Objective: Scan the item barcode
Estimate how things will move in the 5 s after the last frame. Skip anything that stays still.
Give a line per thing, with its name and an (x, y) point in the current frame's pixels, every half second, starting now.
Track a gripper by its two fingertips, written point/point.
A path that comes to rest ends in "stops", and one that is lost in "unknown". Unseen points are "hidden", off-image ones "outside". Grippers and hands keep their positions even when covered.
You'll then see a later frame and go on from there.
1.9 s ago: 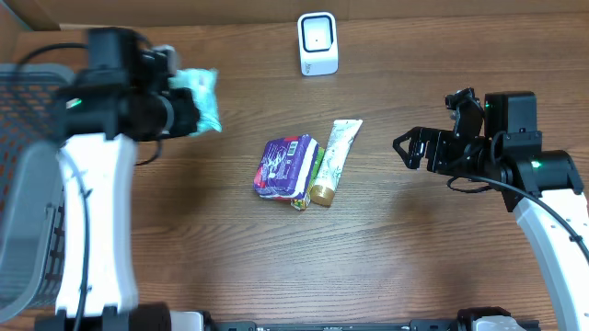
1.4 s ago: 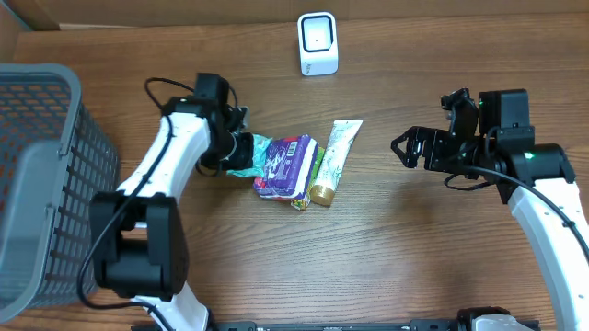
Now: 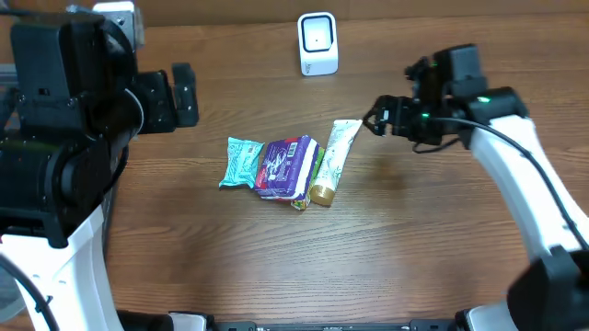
white tube with gold cap: (335, 162) (335, 162) (334, 162) (333, 163) (339, 164) (356, 166) (373, 169) (390, 170) (401, 171) (408, 180) (418, 193)
left gripper: (189, 92)/(190, 118) (204, 89)/(206, 109) (213, 89)/(215, 105) (216, 89)/(218, 105) stops
right gripper: (364, 119)/(366, 124) (344, 126)/(349, 132) (334, 133)/(340, 140) (328, 139)/(338, 148) (333, 143)/(345, 152) (354, 143)/(364, 151) (375, 143)/(384, 150) (386, 131)/(393, 140) (390, 124)/(401, 133) (412, 150)/(436, 156) (405, 162)/(433, 167)

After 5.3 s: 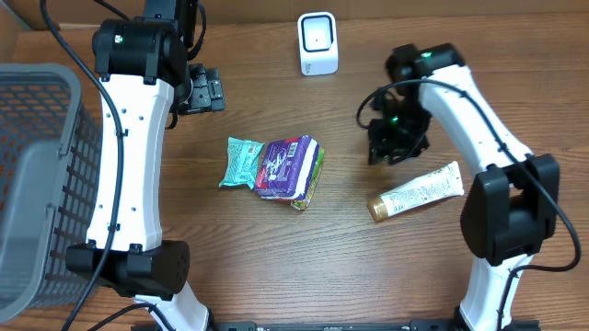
white tube with gold cap: (418, 193) (418, 193) hidden (411, 182) (418, 173) (422, 166) (421, 166) (419, 166) (416, 165) (412, 163) (391, 113)
right gripper: (372, 160)/(391, 162) (370, 182)/(381, 191) (368, 207)/(373, 220) (362, 197)/(366, 211) (372, 167)/(376, 180) (402, 145)/(407, 156) (412, 151)/(418, 159) (404, 169)/(413, 174) (405, 171)/(413, 175) (406, 173)/(412, 176) (385, 133)/(390, 136)

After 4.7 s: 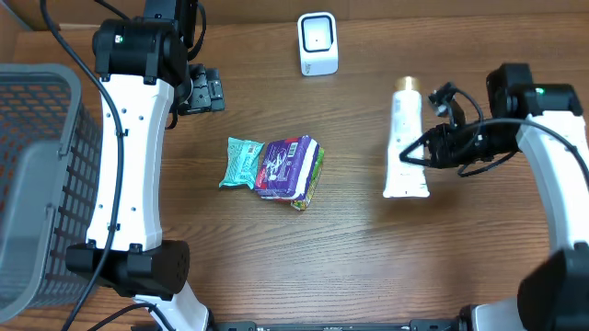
white tube with gold cap: (406, 140) (382, 94) (359, 39) (348, 5) (342, 31) (339, 33) (341, 47) (396, 85) (451, 122) (459, 140) (457, 150)
right gripper: (399, 156)/(405, 159) (375, 117)/(381, 121) (351, 64)/(358, 68) (351, 7)/(356, 11) (355, 34)/(360, 39) (353, 36)/(357, 40) (351, 50)/(356, 54) (396, 86)/(401, 93) (441, 122)/(446, 132) (446, 141)/(452, 152) (443, 149)/(451, 160)

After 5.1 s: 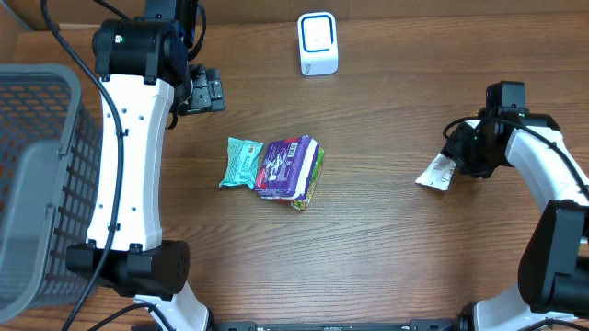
white tube with gold cap: (456, 152) (459, 165) stops
purple pack: (286, 167) (286, 167) (286, 167) (286, 167) (296, 172) (310, 175) (339, 167) (367, 160) (376, 139) (378, 135) (372, 134)
green and yellow packet: (308, 178) (308, 178) (308, 178) (308, 178) (315, 180) (320, 181) stops
right gripper: (443, 150)/(451, 162) (390, 126)/(407, 135) (304, 145)/(309, 157) (288, 160)/(291, 173) (296, 169)/(297, 184) (309, 174)/(311, 190) (345, 163)/(351, 178) (380, 152)/(392, 165) (368, 117)/(379, 131) (391, 115)/(416, 131) (384, 129)/(398, 139)

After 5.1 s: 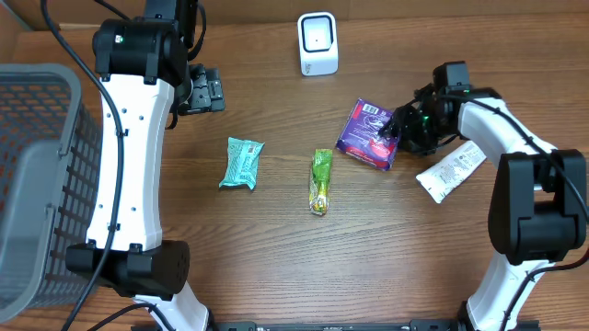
purple pack: (370, 134) (365, 124) (357, 116) (349, 105) (366, 39) (370, 5) (356, 14) (344, 16) (349, 17) (375, 48) (422, 104)
right gripper: (380, 132)/(391, 141) (378, 123)/(387, 129) (373, 117)/(379, 122) (361, 104)/(368, 109) (367, 41)/(373, 45) (364, 6)/(370, 11) (350, 12)/(355, 19) (339, 17)/(343, 22) (345, 16)/(350, 22) (370, 48)/(377, 54) (416, 104)/(423, 111)

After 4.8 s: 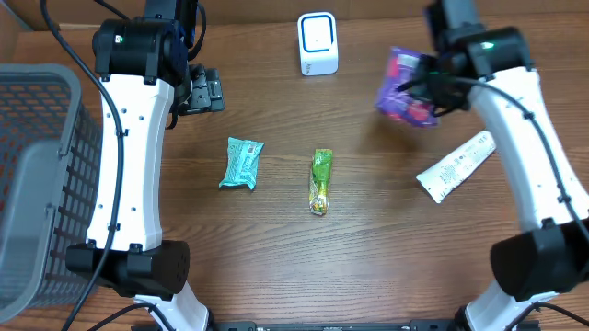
purple pack: (410, 87) (440, 130) (445, 130) (451, 131) stops
green and yellow packet: (320, 181) (320, 181) (320, 181) (320, 181) (320, 181) (321, 182) (336, 179) (351, 173) (360, 166) stops
right gripper: (399, 88)/(407, 93) (442, 127)/(447, 138) (393, 136)/(397, 148) (344, 145)/(347, 157) (313, 177)/(327, 181) (309, 196)/(328, 195) (332, 186)/(346, 191) (354, 171)/(364, 181) (366, 158)/(375, 169) (346, 173)/(356, 185) (354, 175)/(368, 188)

